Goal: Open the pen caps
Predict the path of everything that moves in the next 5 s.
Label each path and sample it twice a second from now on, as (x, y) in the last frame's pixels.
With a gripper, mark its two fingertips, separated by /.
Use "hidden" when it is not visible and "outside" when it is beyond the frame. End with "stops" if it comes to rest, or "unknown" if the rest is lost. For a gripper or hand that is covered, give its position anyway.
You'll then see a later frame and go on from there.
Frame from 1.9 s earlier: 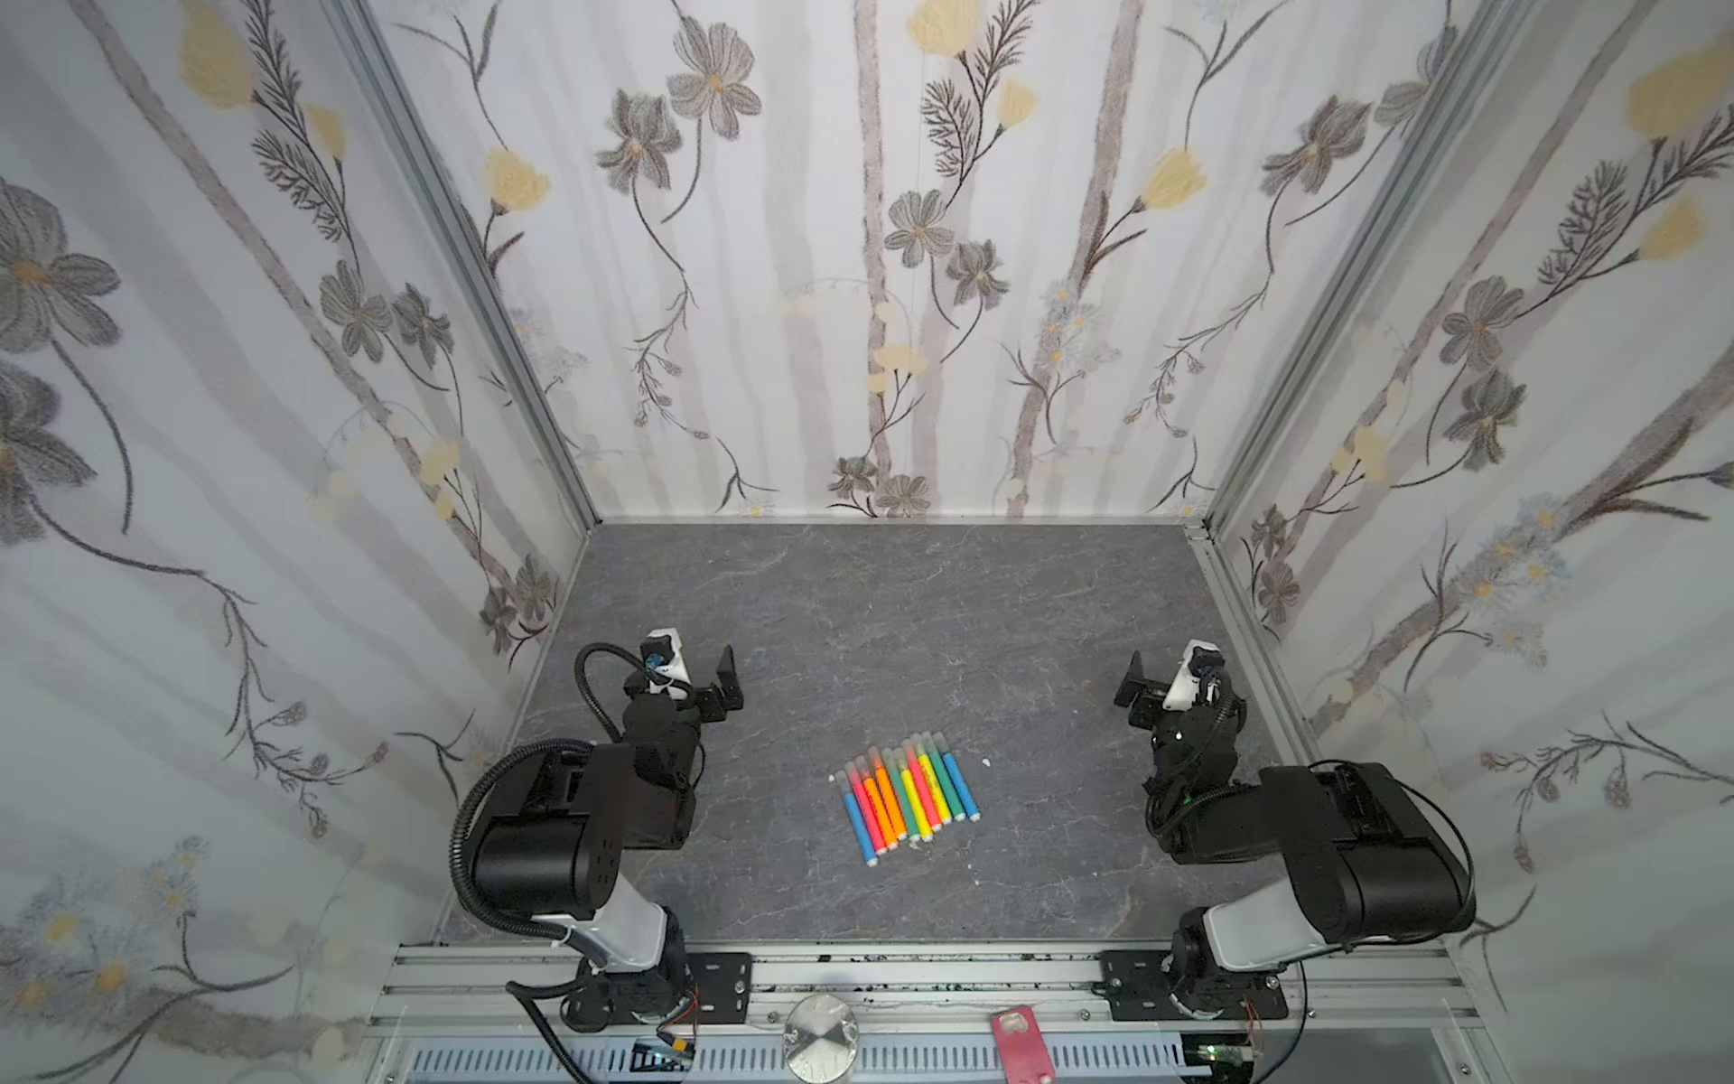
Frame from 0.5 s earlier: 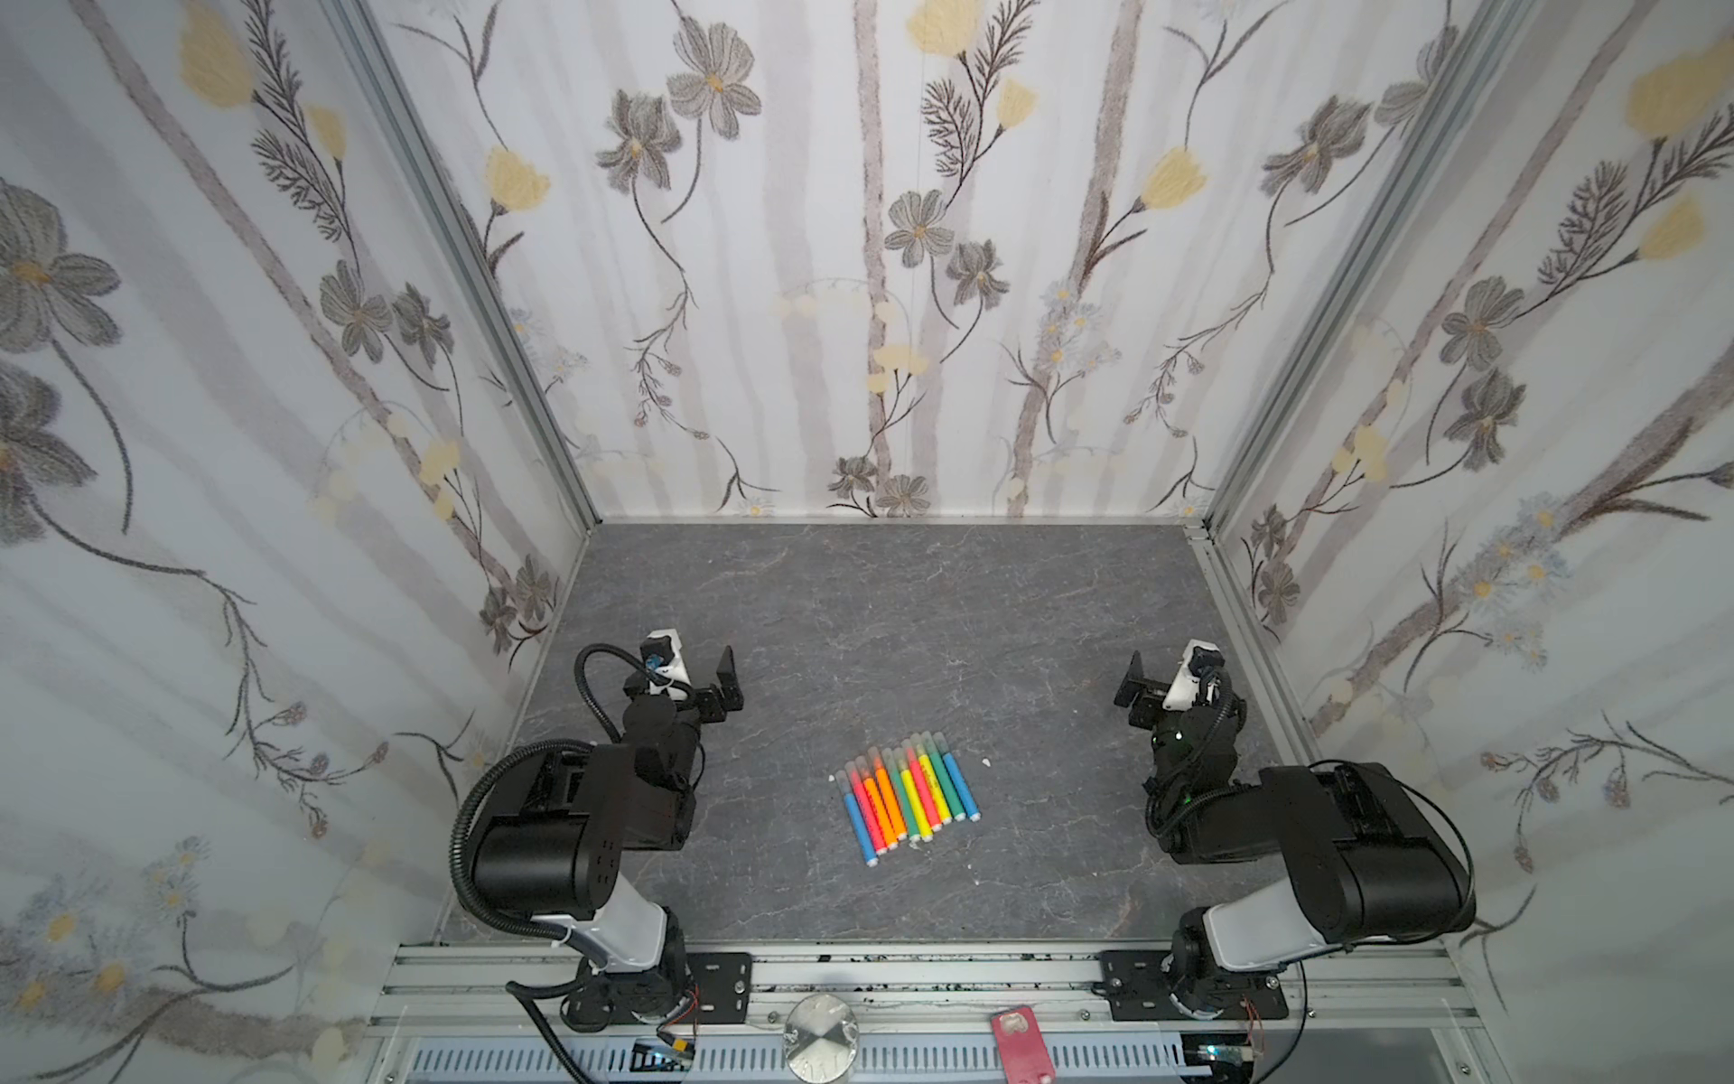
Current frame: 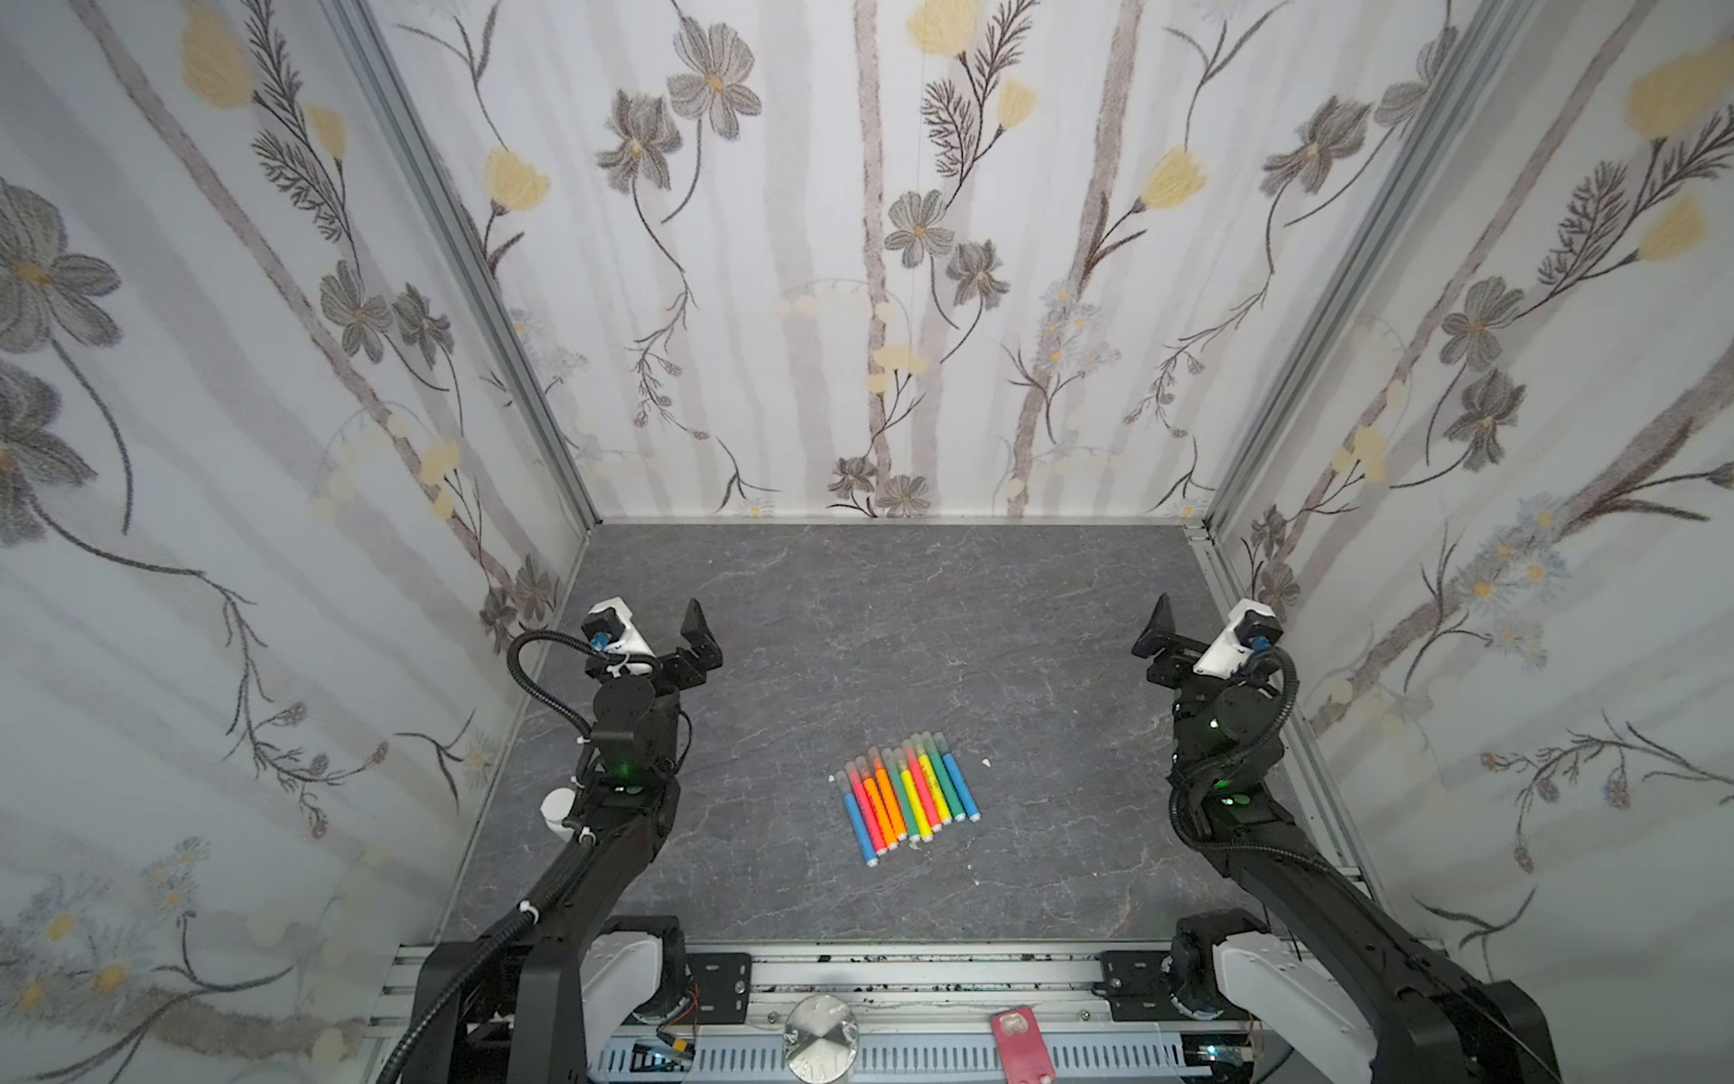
light blue highlighter pen: (959, 783) (959, 783) (959, 783) (959, 783) (959, 783) (959, 783) (965, 779) (979, 760) (979, 724) (969, 715) (962, 707)
translucent pen cap: (940, 743) (940, 743) hidden hidden (940, 743) (940, 743) (946, 738) (964, 717) (963, 681) (955, 673) (948, 667)
left gripper: (629, 607)/(694, 596) (672, 621)/(702, 593) (708, 632)/(727, 636) (721, 637)/(734, 648) (725, 639)/(738, 650) (726, 640)/(742, 653) (741, 641)/(757, 652) (805, 633)/(819, 645) (882, 641)/(896, 654) (919, 646)/(931, 660) (948, 650)/(956, 664)
right gripper: (1165, 593)/(1230, 604) (1051, 591)/(1097, 607) (913, 722)/(944, 727) (929, 759)/(956, 756) (945, 784)/(968, 779) (954, 794)/(973, 789) (959, 795)/(975, 790) (972, 774)/(988, 771) (973, 729)/(989, 726) (960, 713)/(977, 710) (951, 702)/(967, 699)

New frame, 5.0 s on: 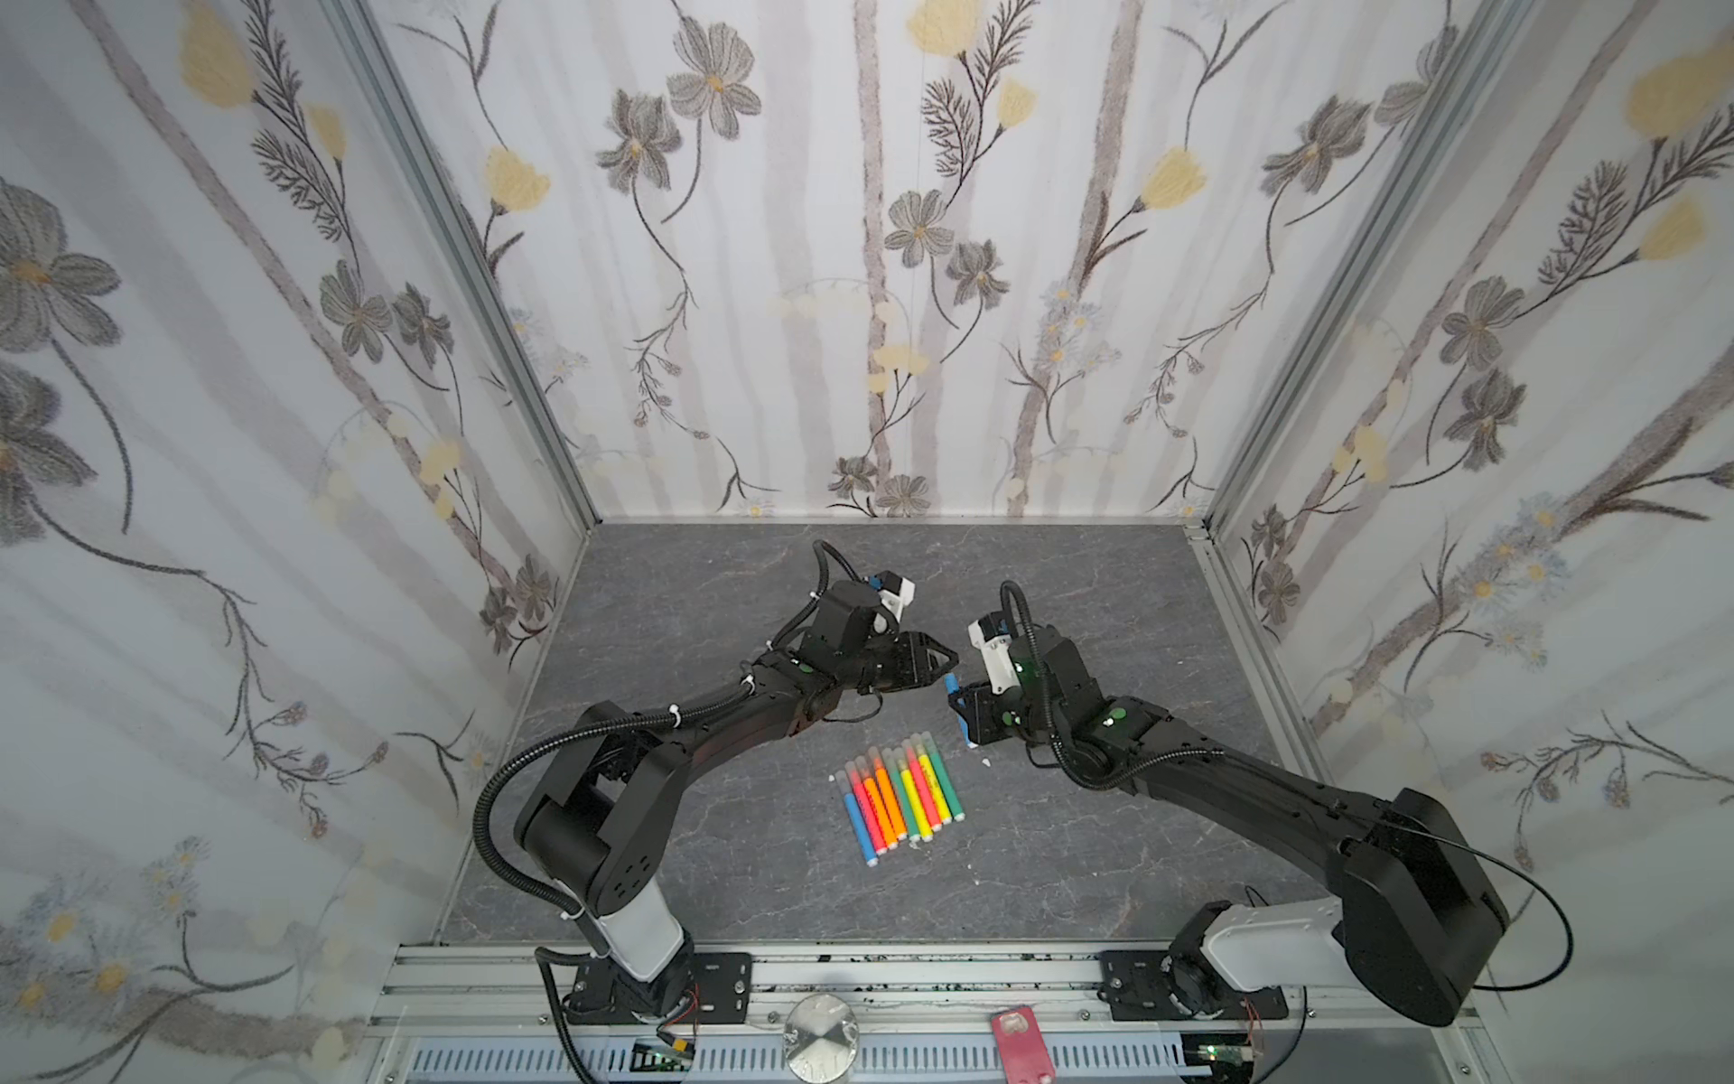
light blue highlighter pen: (962, 707) (957, 701) (956, 699) (959, 702) (959, 698) (960, 696) (962, 696) (962, 699) (962, 699) (975, 705) (994, 745)
translucent pen cap: (948, 667) (946, 660) (946, 659) (948, 659) (947, 659) (946, 659) (948, 659) (948, 656) (948, 656) (954, 656) (894, 599)
left gripper: (948, 650)/(956, 664) (953, 650)/(959, 659) (954, 650)/(956, 659) (954, 650)/(959, 659) (954, 650)/(959, 659) (955, 650)/(960, 659) (959, 650)/(962, 659) (956, 648)/(962, 656) (956, 648)/(959, 656) (962, 650)/(965, 659) (897, 588)/(902, 596)
right gripper: (951, 702)/(967, 699) (946, 695)/(965, 695) (946, 694)/(965, 694) (946, 707)/(965, 705) (946, 701)/(965, 696) (946, 696)/(965, 691) (948, 696)/(965, 691) (948, 699)/(967, 694) (946, 699)/(965, 694) (962, 705)/(981, 699) (986, 756)/(1002, 748)

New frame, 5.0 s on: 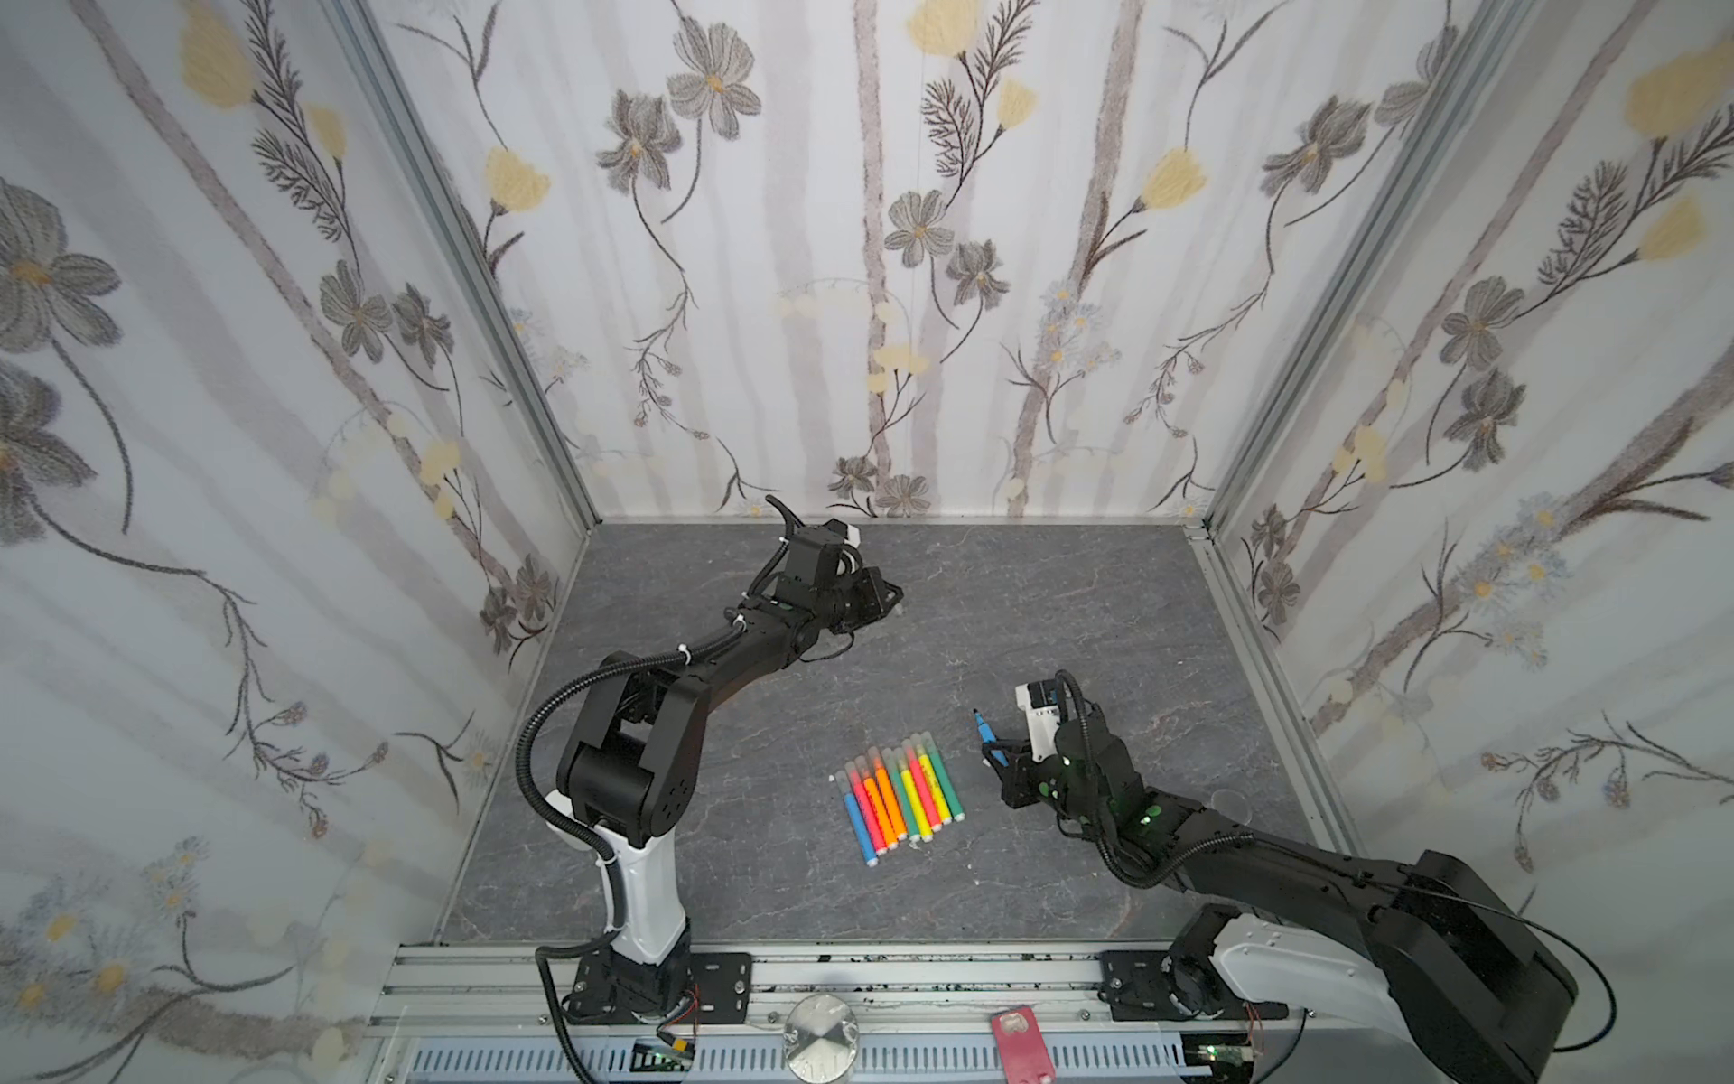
light blue highlighter pen: (994, 745) hidden hidden hidden (1035, 751) hidden hidden hidden hidden (1035, 751) hidden
teal green highlighter pen: (946, 783) (946, 783) (946, 783) (946, 783) (946, 783) (946, 783) (946, 783) (946, 783) (950, 781) (956, 778) (978, 767)
translucent pen cap: (927, 745) (927, 745) (927, 745) (927, 745) (927, 745) (927, 745) (927, 745) (927, 745) (931, 743) (937, 740) (956, 726)
left gripper: (897, 588)/(902, 596) (882, 598)/(889, 605) (872, 604)/(881, 610) (865, 602)/(875, 605) (859, 604)/(878, 604) (861, 579)/(878, 587) (857, 592)/(873, 603) (842, 630)/(857, 641) (837, 645)/(850, 656) (840, 645)/(853, 656) (900, 669)/(913, 683)
right gripper: (986, 756)/(1002, 748) (1001, 766)/(1018, 762) (1013, 772)/(1030, 770) (1018, 775)/(1035, 772) (1021, 770)/(1046, 767) (983, 760)/(1007, 757) (954, 761)/(979, 757) (942, 776)/(965, 770) (944, 785)/(964, 780) (951, 789)/(967, 783) (967, 762)/(984, 759)

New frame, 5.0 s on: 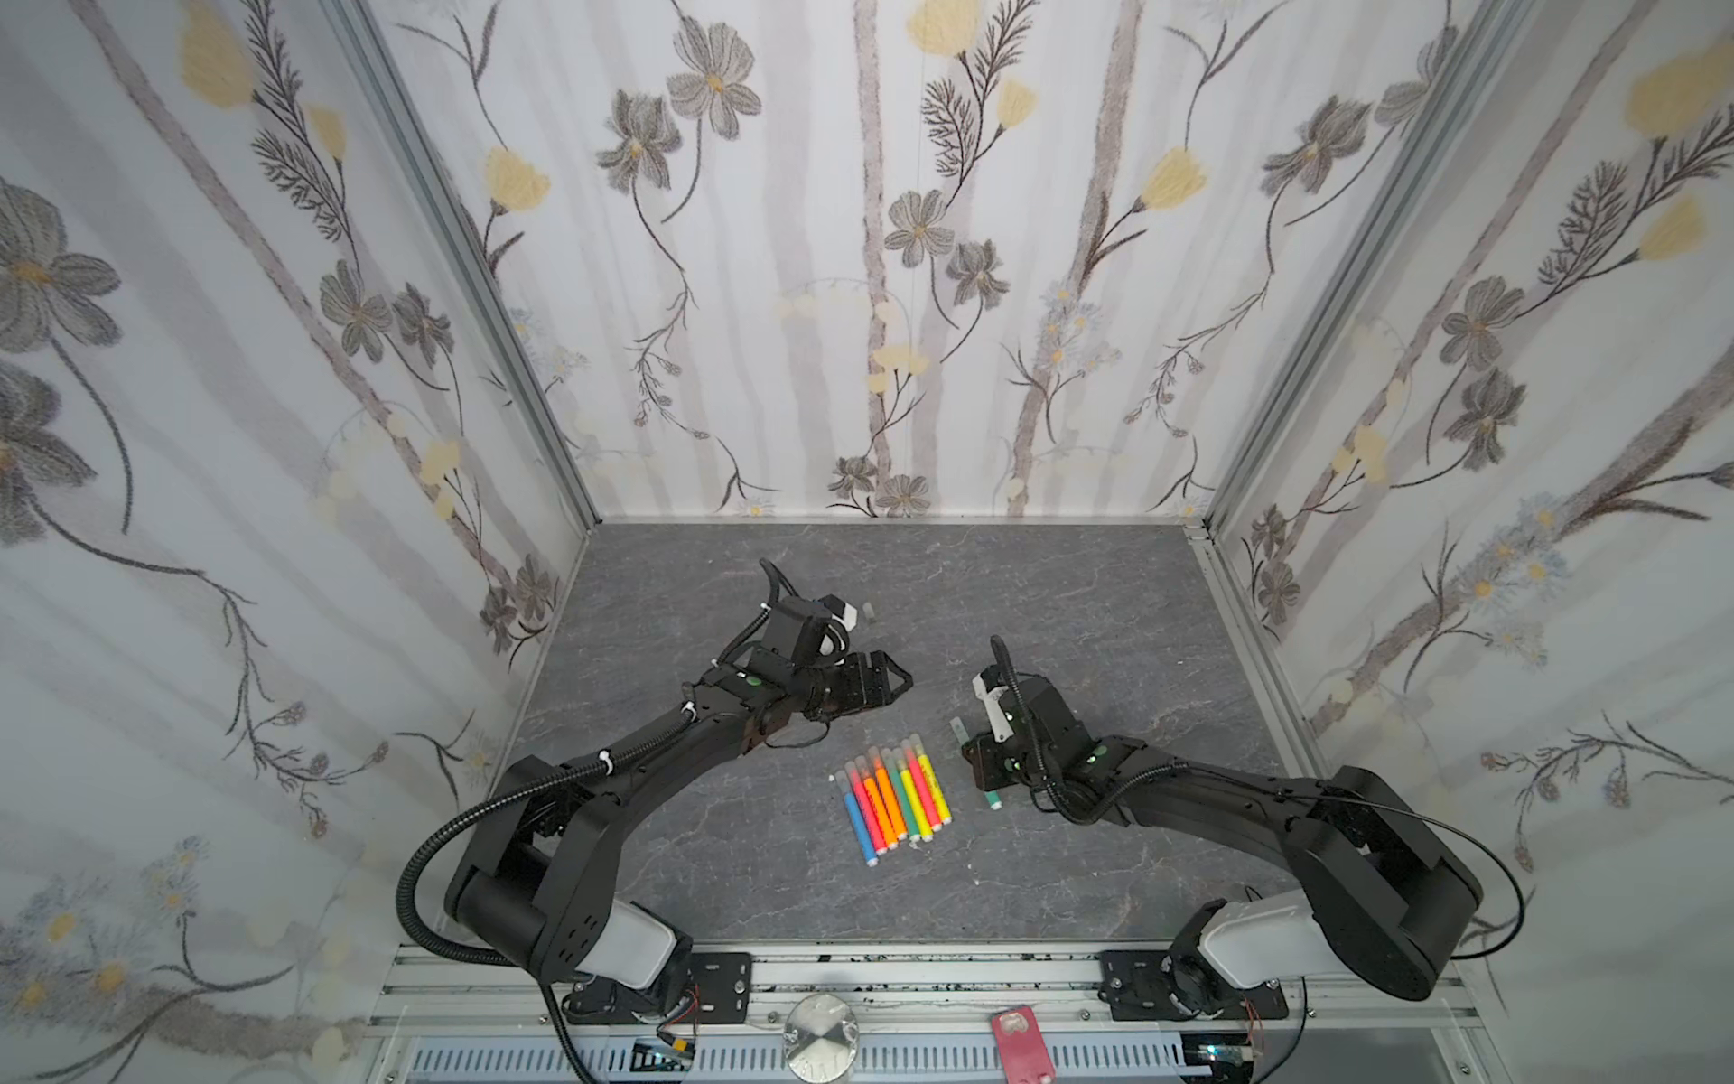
teal green highlighter pen: (978, 767) (967, 740) (962, 730) (960, 729) (959, 730) (959, 731) (961, 727) (962, 724) (964, 745) (998, 753) (1011, 751)
translucent pen cap: (956, 726) (950, 699) (946, 692) (946, 691) (947, 690) (948, 689) (948, 684) (948, 679) (923, 634) (867, 623) hidden
left gripper: (900, 669)/(913, 683) (945, 678)/(956, 692) (956, 682)/(962, 692) (956, 685)/(962, 693) (956, 683)/(962, 692) (956, 681)/(962, 689) (959, 676)/(962, 684) (957, 673)/(962, 681) (928, 624)/(933, 634) (862, 621)/(865, 629) (832, 645)/(837, 653)
right gripper: (967, 762)/(984, 759) (954, 725)/(970, 723) (947, 714)/(965, 711) (943, 713)/(962, 710) (944, 718)/(963, 714) (945, 725)/(964, 720) (946, 724)/(965, 719) (946, 719)/(965, 714) (954, 753)/(971, 749) (991, 775)/(1007, 772) (1001, 776)/(1017, 773)

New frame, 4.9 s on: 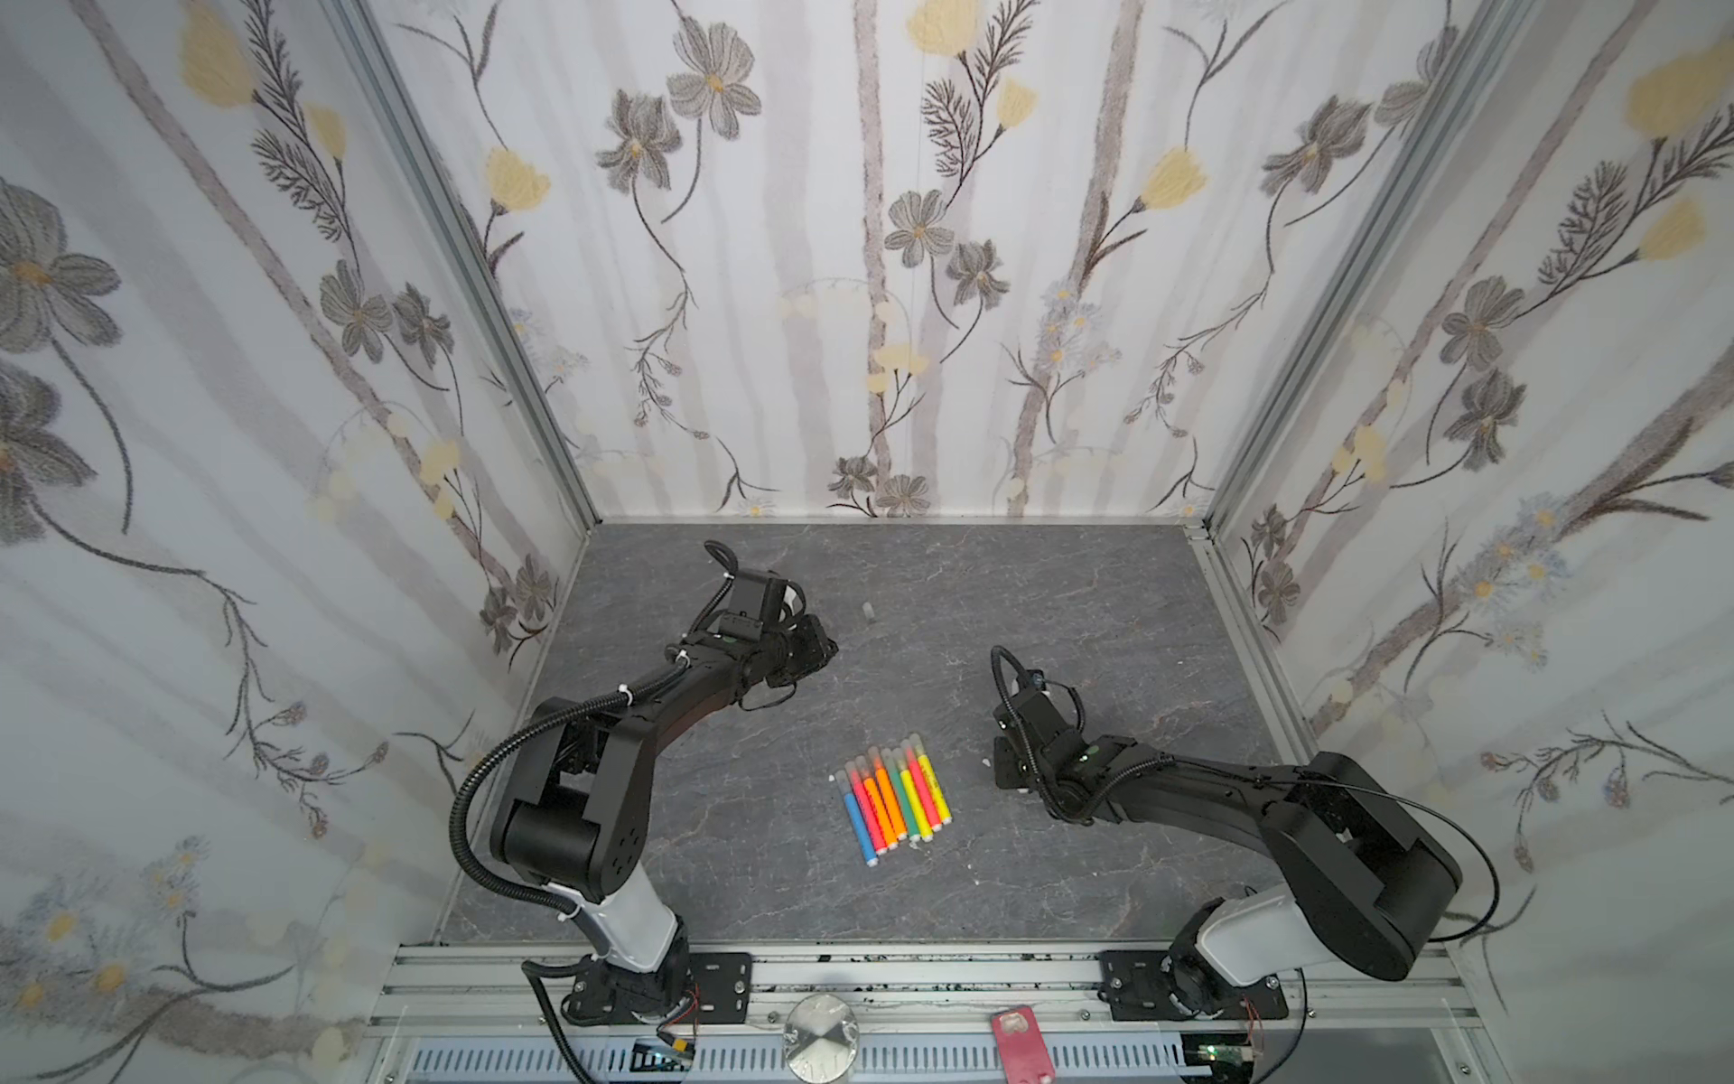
left gripper: (832, 645)/(837, 653) (834, 645)/(837, 653) (837, 648)/(840, 656) (848, 631)/(850, 639) (858, 617)/(860, 625) (859, 615)/(864, 623) (855, 609)/(862, 621) (826, 596)/(837, 610) (810, 645)/(818, 659) stops
right gripper: (1000, 775)/(1016, 772) (1004, 777)/(1021, 775) (1002, 778)/(1027, 772) (1006, 770)/(1030, 766) (1008, 766)/(1032, 763) (1008, 769)/(1032, 766) (995, 772)/(1019, 769) (948, 783)/(970, 778) (932, 797)/(951, 791) stops

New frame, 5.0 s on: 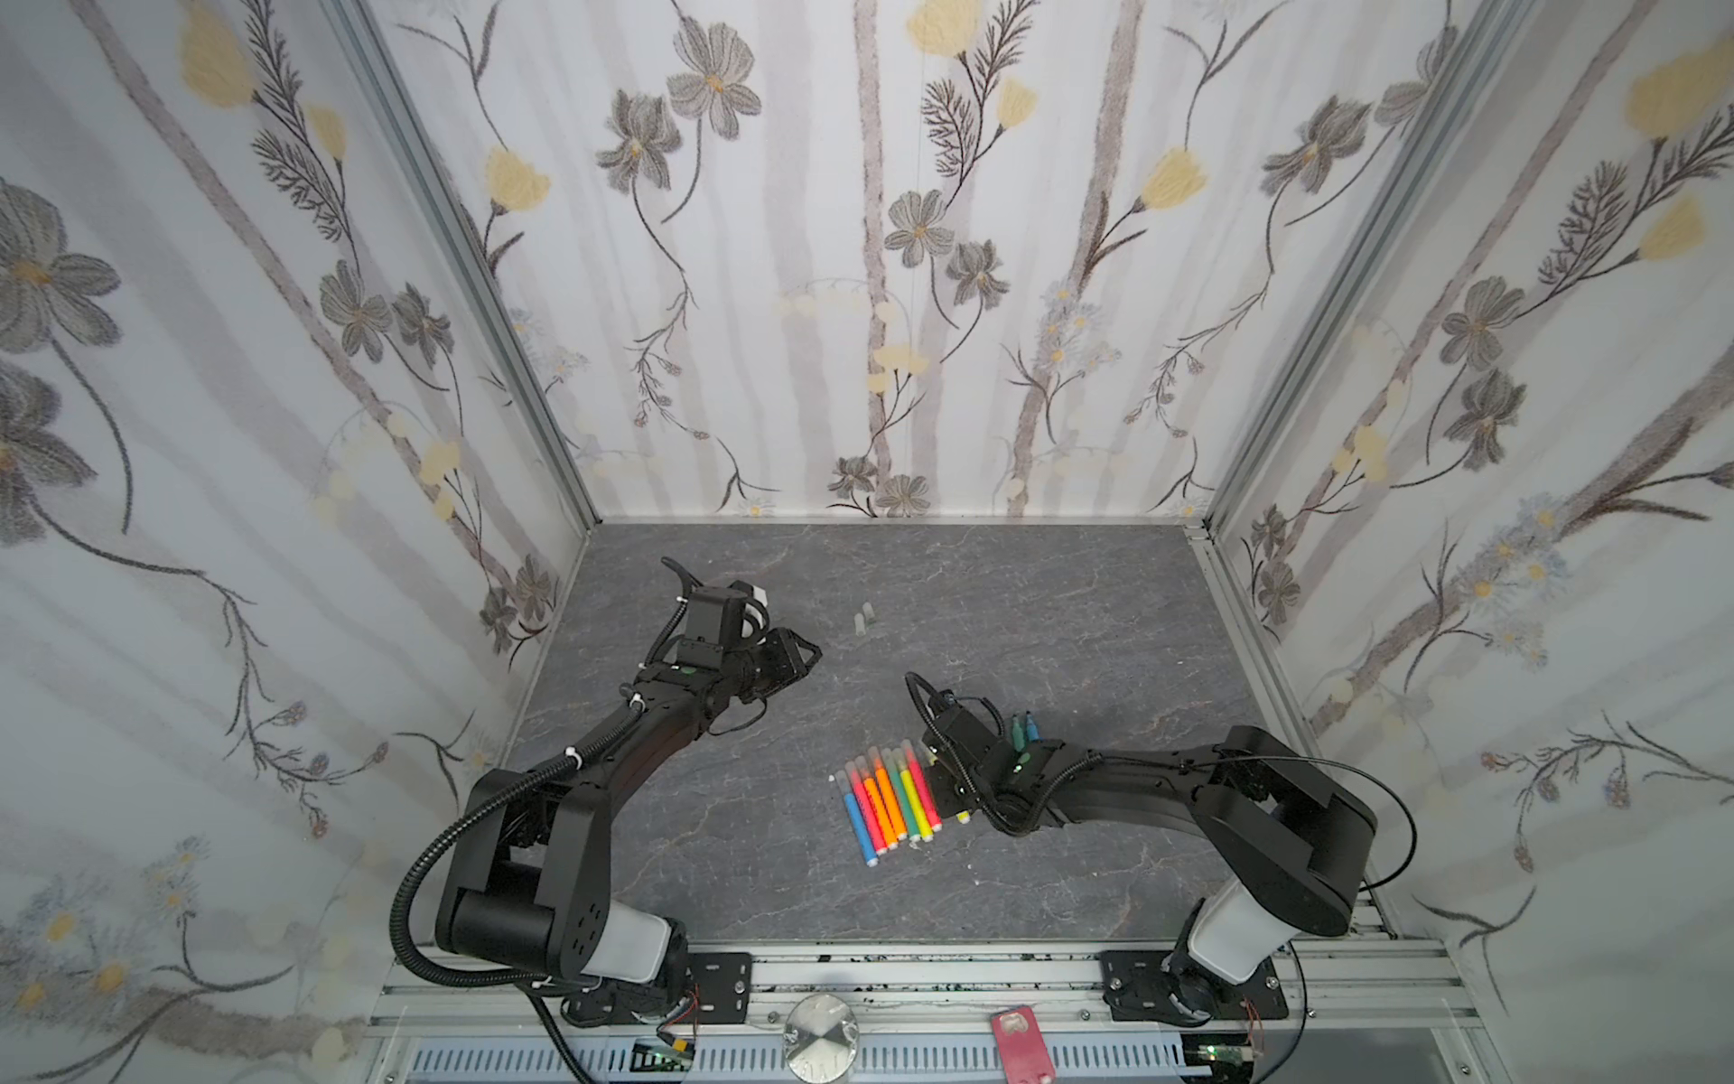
yellow highlighter pen: (948, 783) (962, 745) (959, 734) (955, 731) (955, 729) (960, 726) (964, 721) (967, 717) (972, 722) (983, 737) (995, 753)
translucent pen cap: (929, 745) (945, 702) (943, 690) (940, 687) (942, 686) (946, 681) (949, 676) (951, 673) (932, 666) (885, 652) (838, 637)
left gripper: (813, 645)/(821, 659) (892, 665)/(900, 679) (936, 675)/(943, 687) (951, 677)/(956, 687) (951, 677)/(956, 686) (954, 673)/(960, 681) (959, 668)/(963, 676) (962, 665)/(965, 673) (941, 658)/(945, 666) (890, 644)/(895, 652) (839, 629)/(845, 637)
right gripper: (943, 799)/(959, 794) (954, 745)/(970, 740) (947, 725)/(965, 722) (943, 721)/(962, 717) (943, 719)/(962, 715) (943, 725)/(963, 719) (947, 724)/(968, 717) (952, 714)/(973, 709) (957, 722)/(978, 717) (971, 746)/(990, 742) (986, 770)/(1003, 767)

